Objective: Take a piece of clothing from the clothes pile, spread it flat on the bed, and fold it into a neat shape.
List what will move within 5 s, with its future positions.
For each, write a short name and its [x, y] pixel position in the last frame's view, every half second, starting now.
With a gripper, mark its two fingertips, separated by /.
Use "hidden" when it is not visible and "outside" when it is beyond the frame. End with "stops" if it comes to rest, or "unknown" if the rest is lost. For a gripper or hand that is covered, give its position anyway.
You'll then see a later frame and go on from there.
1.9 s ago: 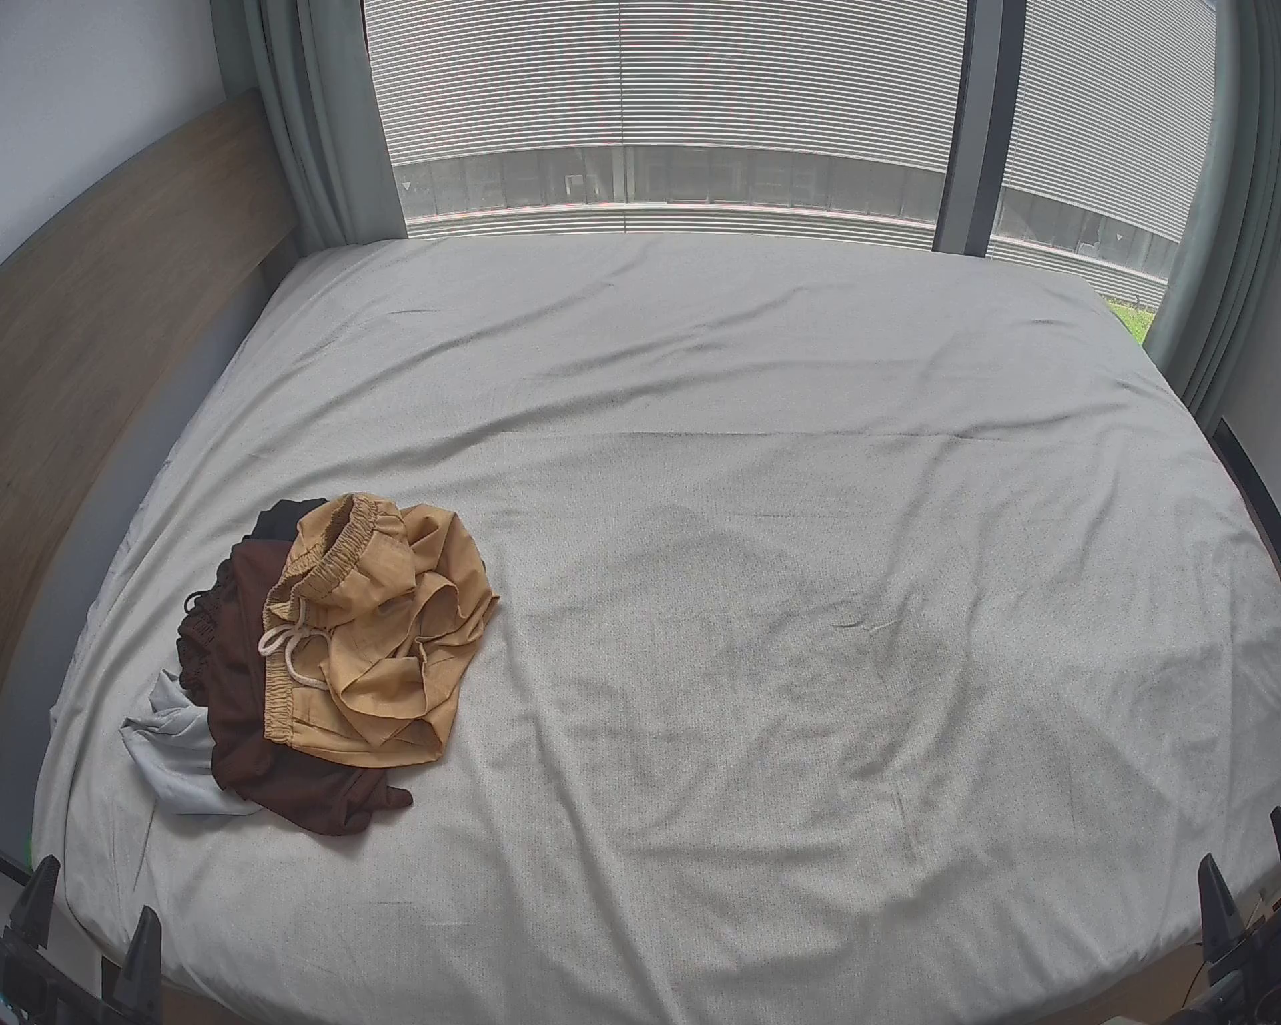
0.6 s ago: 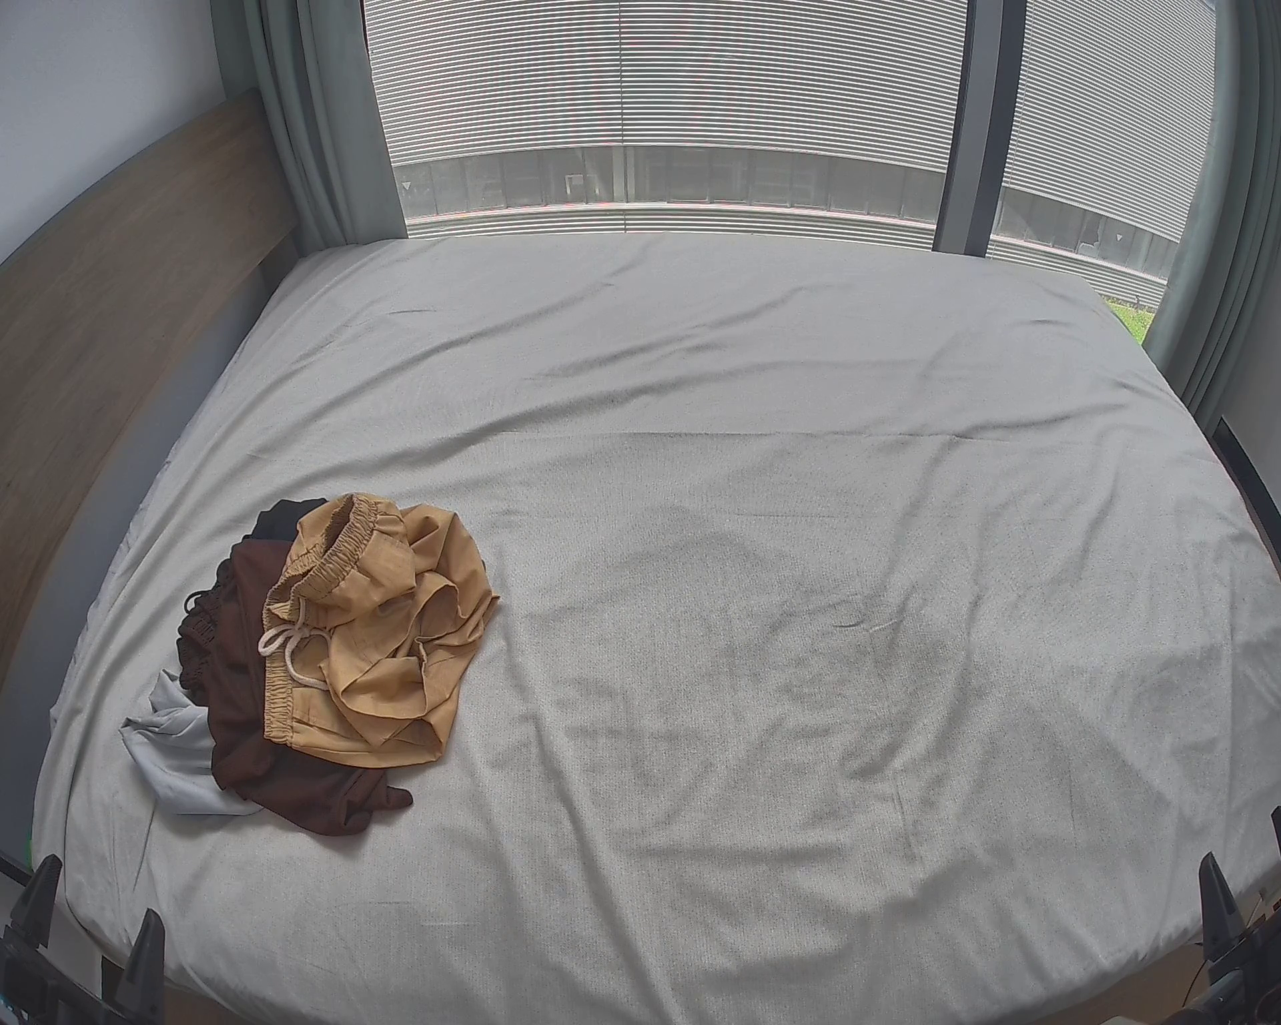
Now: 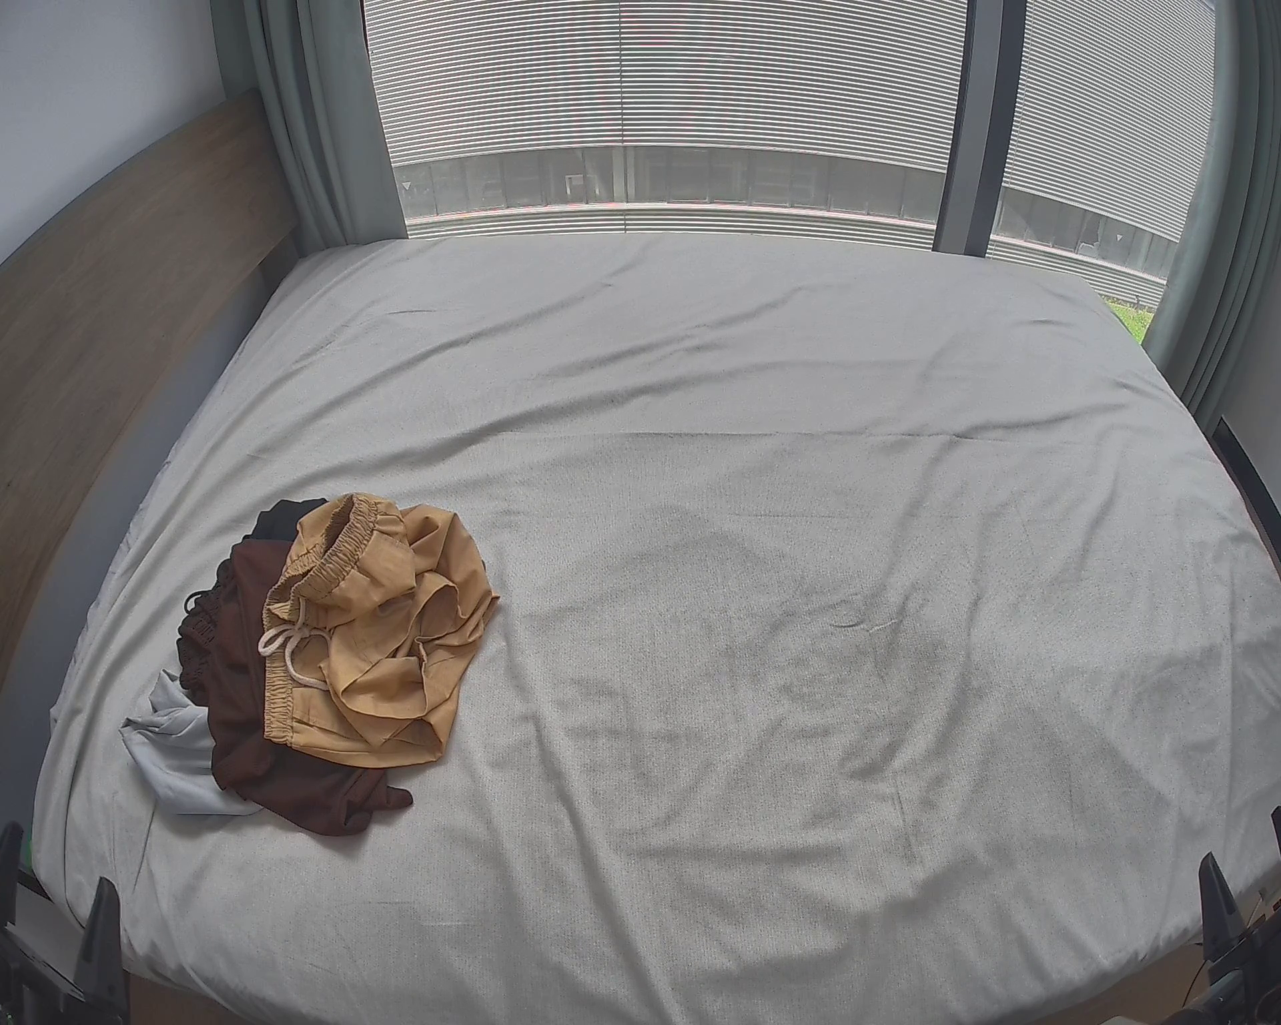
robot's left gripper: [20, 824]/[106, 881] [49, 811]/[137, 880] [57, 723]/[134, 788] [124, 594]/[195, 603] [208, 556]/[288, 541] [252, 536]/[336, 514] [259, 521]/[337, 493] [279, 523]/[351, 494] [294, 530]/[364, 502] [301, 529]/[369, 501] [324, 535]/[390, 510]

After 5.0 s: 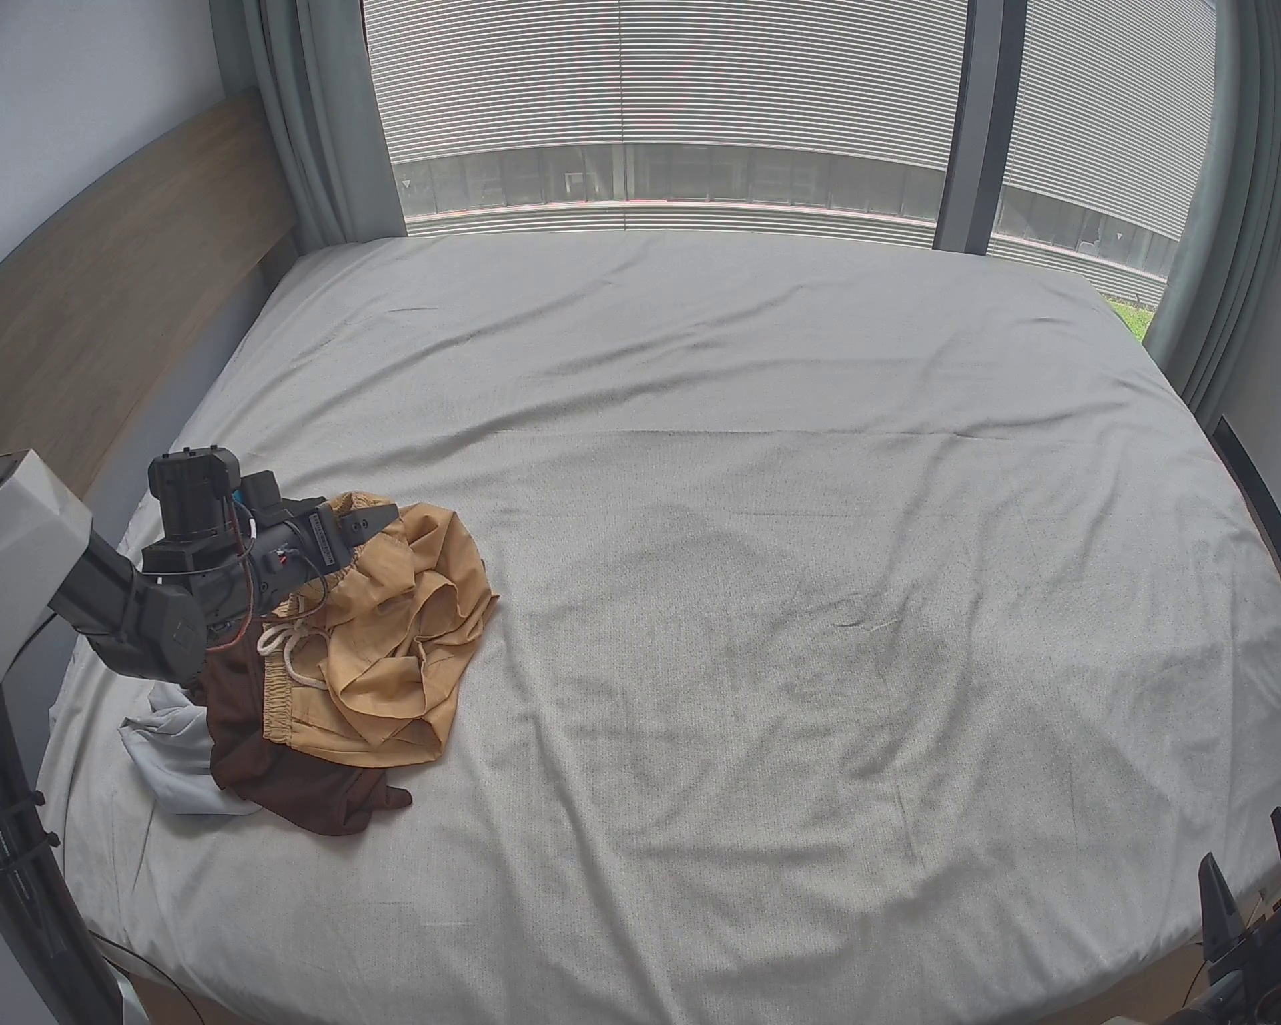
tan drawstring shorts: [376, 629] [376, 629] [376, 629] [376, 629] [378, 627] [383, 627] [399, 622] [442, 616] [504, 600] [572, 615] [633, 615]
robot's left gripper: [324, 535]/[390, 510] [343, 540]/[408, 518] [355, 528]/[411, 505] [384, 530]/[388, 529] [383, 511]/[386, 508] [391, 543]/[393, 539] [379, 496]/[379, 490] [435, 463]/[434, 456] [486, 396]/[482, 387] [542, 374]/[538, 365] [611, 361]/[606, 351]

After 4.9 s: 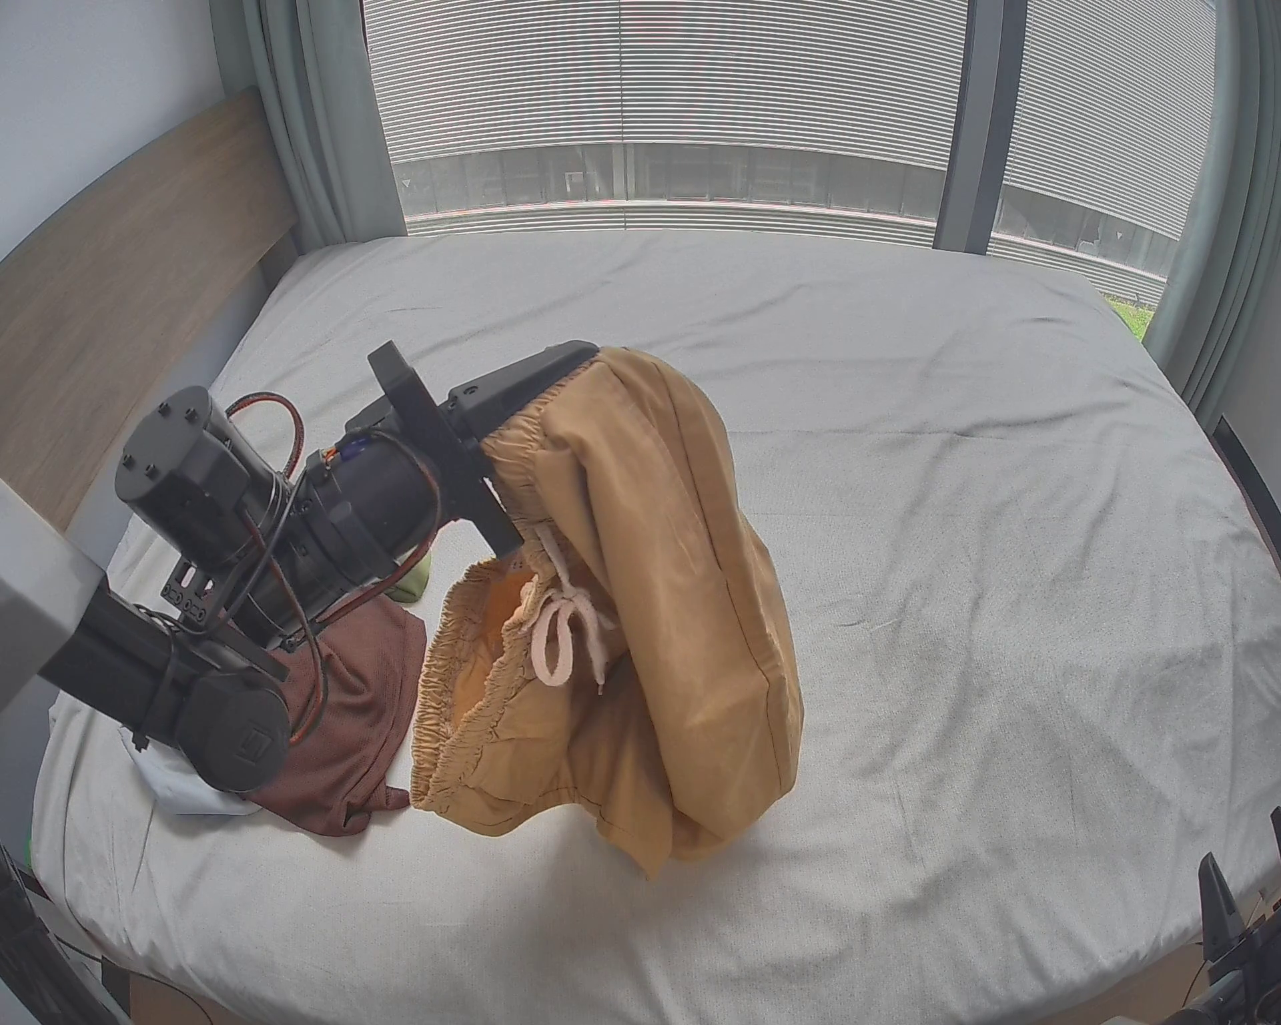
tan drawstring shorts: [621, 617] [681, 607] [741, 597] [779, 589] [751, 602] [679, 627] [631, 638] [599, 640] [581, 655] [575, 662] [574, 663]
robot's left gripper: [593, 357]/[588, 347] [677, 355]/[673, 344] [767, 280]/[762, 268] [841, 256]/[836, 245] [717, 326]/[715, 318] [660, 387]/[658, 379] [559, 377]/[558, 370] [529, 371]/[527, 365] [522, 417]/[521, 411] [518, 447]/[518, 442] [520, 452]/[520, 447]
robot's right gripper: [1212, 850]/[1278, 807] [1212, 850]/[1278, 807] [1212, 850]/[1278, 807] [1212, 850]/[1278, 807] [1212, 850]/[1278, 807] [1212, 850]/[1278, 807] [1212, 850]/[1278, 806] [1213, 849]/[1278, 807] [1262, 812]/outside [1226, 719]/[1248, 681] [1107, 531]/[1139, 535]

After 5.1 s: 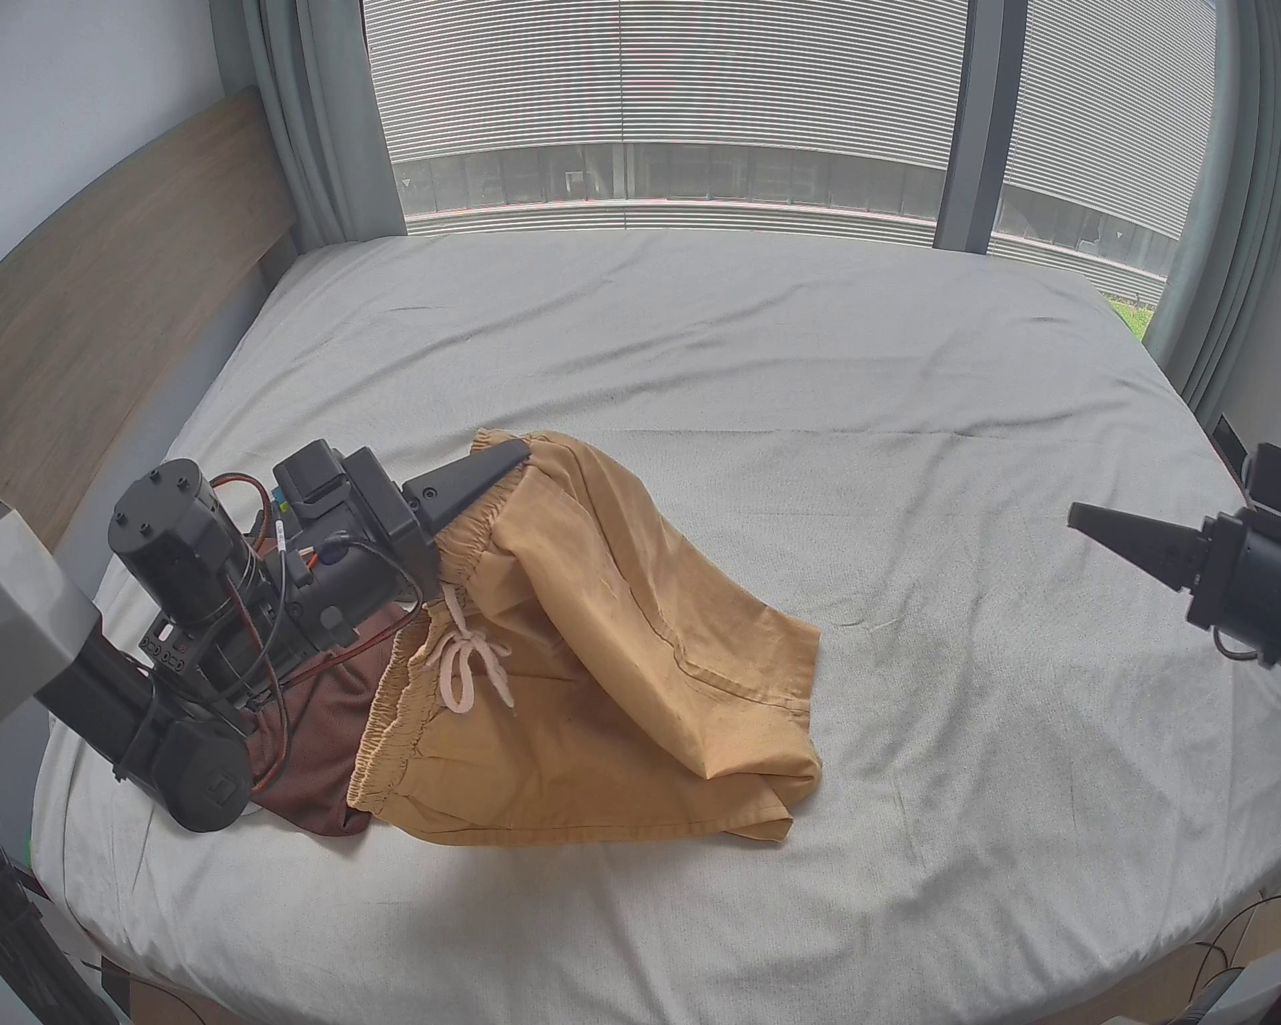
robot's left gripper: [520, 452]/[520, 447] [520, 455]/[521, 449] [523, 463]/[523, 458] [524, 467]/[525, 463] [525, 470]/[526, 465] [526, 470]/[527, 466] [526, 470]/[527, 465] [526, 474]/[527, 469] stops
robot's right gripper: [1077, 503]/[1114, 511] [957, 548]/[1012, 557] [887, 620]/[945, 634] [850, 636]/[905, 654] [821, 662]/[872, 687] [789, 684]/[838, 711] [773, 688]/[822, 718] [752, 679]/[799, 708] [757, 653]/[796, 685] [764, 643]/[800, 674] [753, 653]/[790, 681]

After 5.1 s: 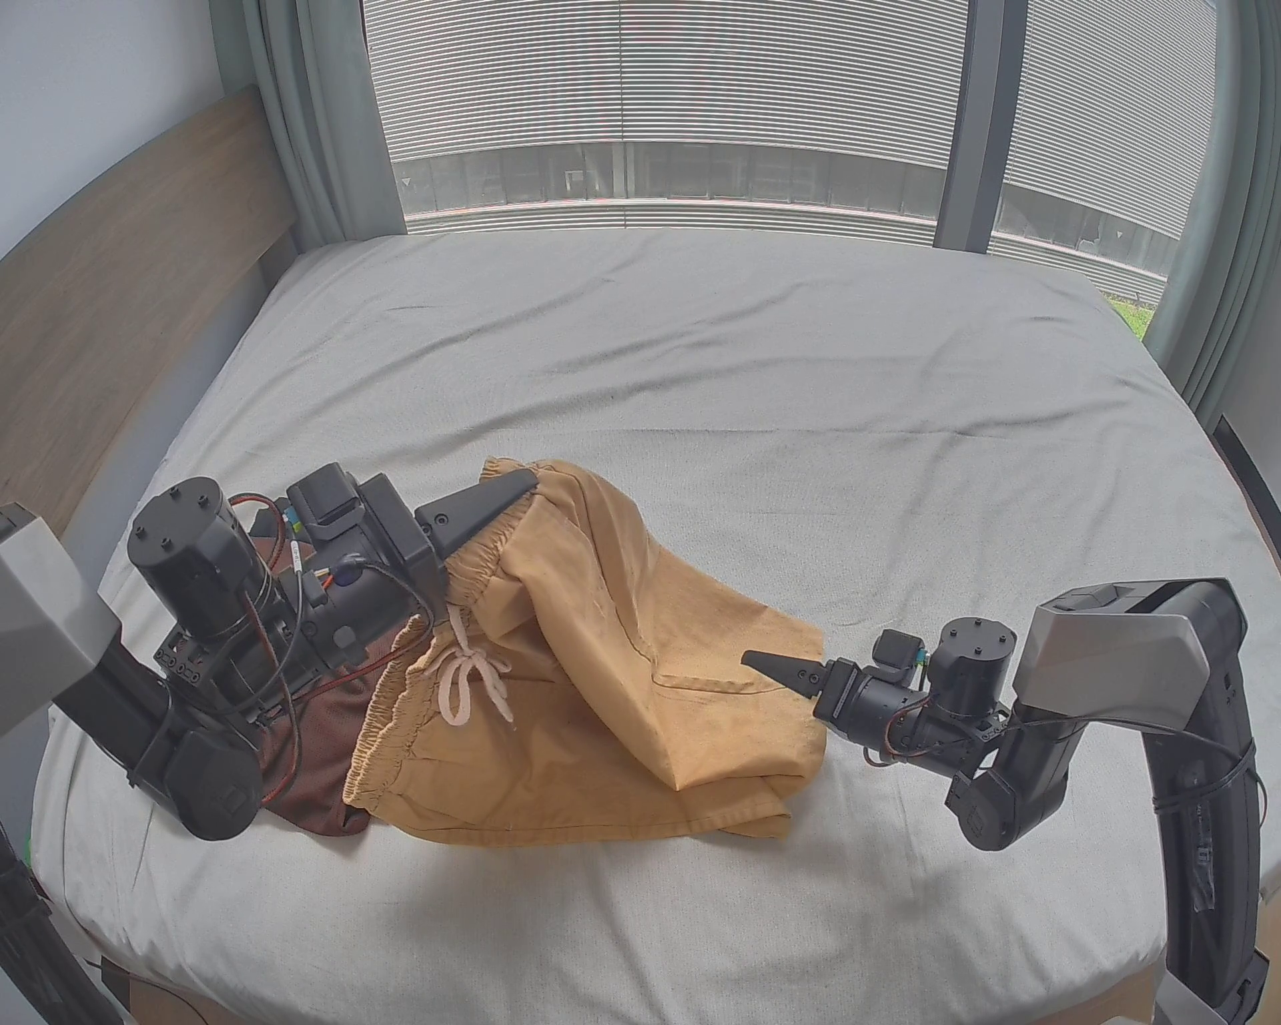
tan drawstring shorts: [578, 671] [578, 671] [581, 669] [594, 663] [610, 656] [620, 643] [629, 632] [638, 619] [646, 602] [654, 587] [659, 571]
robot's left gripper: [527, 481]/[528, 476] [527, 481]/[527, 477] [527, 481]/[527, 477] [525, 487]/[526, 482] [504, 506]/[506, 503] [476, 491]/[477, 488] [475, 485]/[476, 482] [475, 476]/[477, 472] [465, 447]/[467, 444] [435, 412]/[437, 408] [416, 384]/[418, 380]
robot's right gripper: [749, 652]/[785, 680] [742, 655]/[778, 681] [767, 668]/[768, 670] [828, 593]/[829, 595] [861, 538]/[862, 540] [910, 488]/[911, 490] [927, 460]/[928, 462] [955, 427]/[956, 429] [985, 407]/[985, 409] [997, 399]/[997, 402] [1007, 396]/[1007, 398]

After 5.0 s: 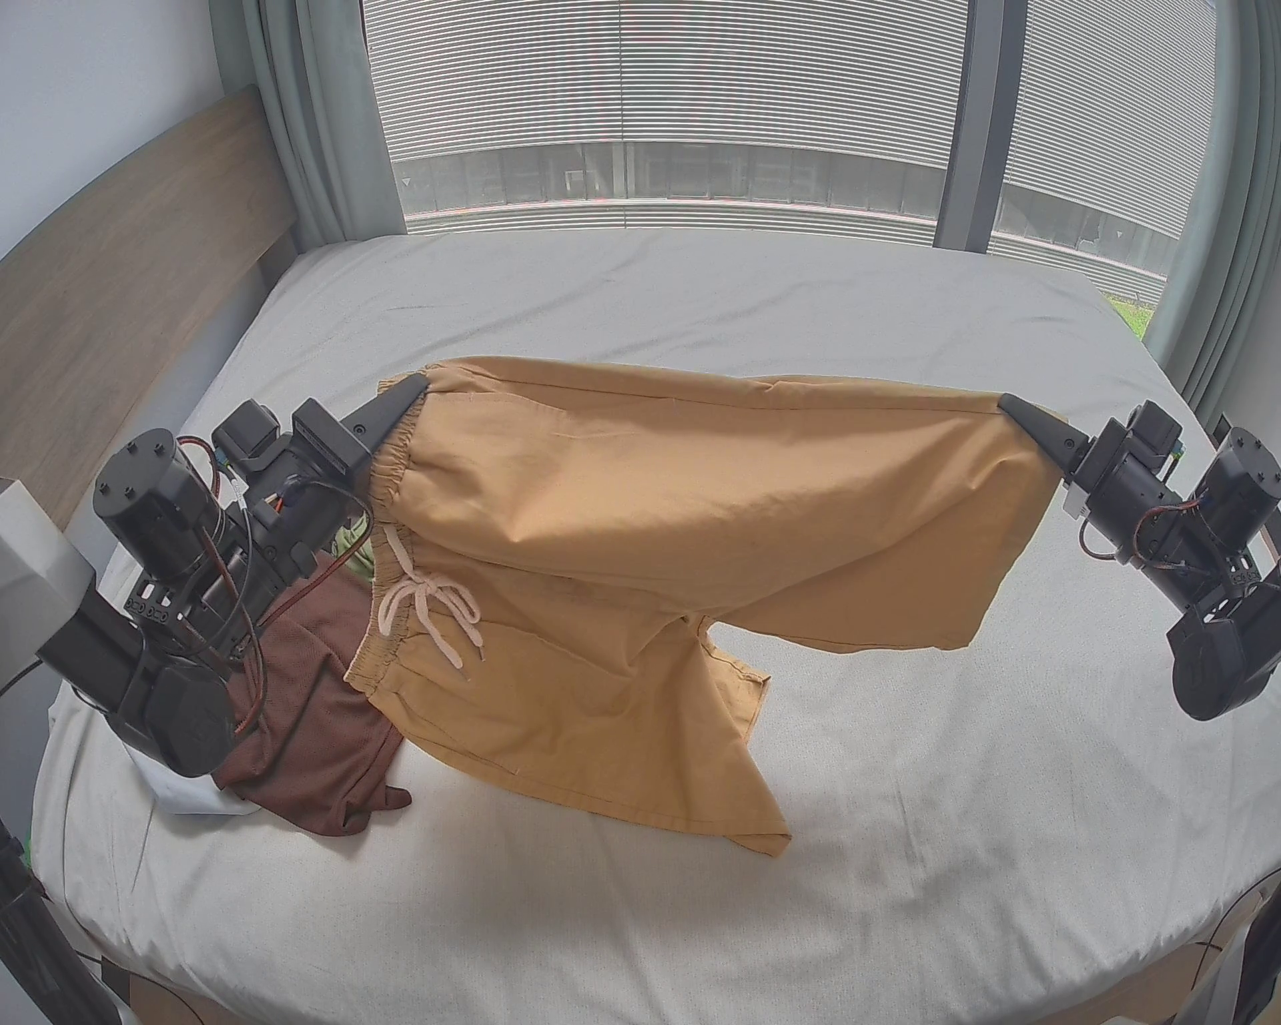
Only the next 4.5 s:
tan drawstring shorts: [659, 571] [659, 563] [657, 570] [645, 576] [637, 584] [638, 593] [638, 596] [638, 599] stops
robot's left gripper: [416, 384]/[418, 380] [405, 380]/[406, 375] [404, 382]/[404, 377] [388, 407]/[390, 403] [403, 414]/[404, 410] [422, 420]/[423, 416] [440, 411]/[441, 407] [449, 412]/[451, 409] [458, 409]/[459, 406] [461, 427]/[477, 402]
robot's right gripper: [1007, 396]/[1007, 398] [1017, 392]/[1018, 394] [1016, 396]/[1016, 398] [986, 407]/[987, 409] [948, 415]/[949, 417] [929, 439]/[930, 440] [911, 446]/[912, 447] [898, 451]/[899, 452] [890, 438]/[891, 439] [890, 430]/[897, 438]

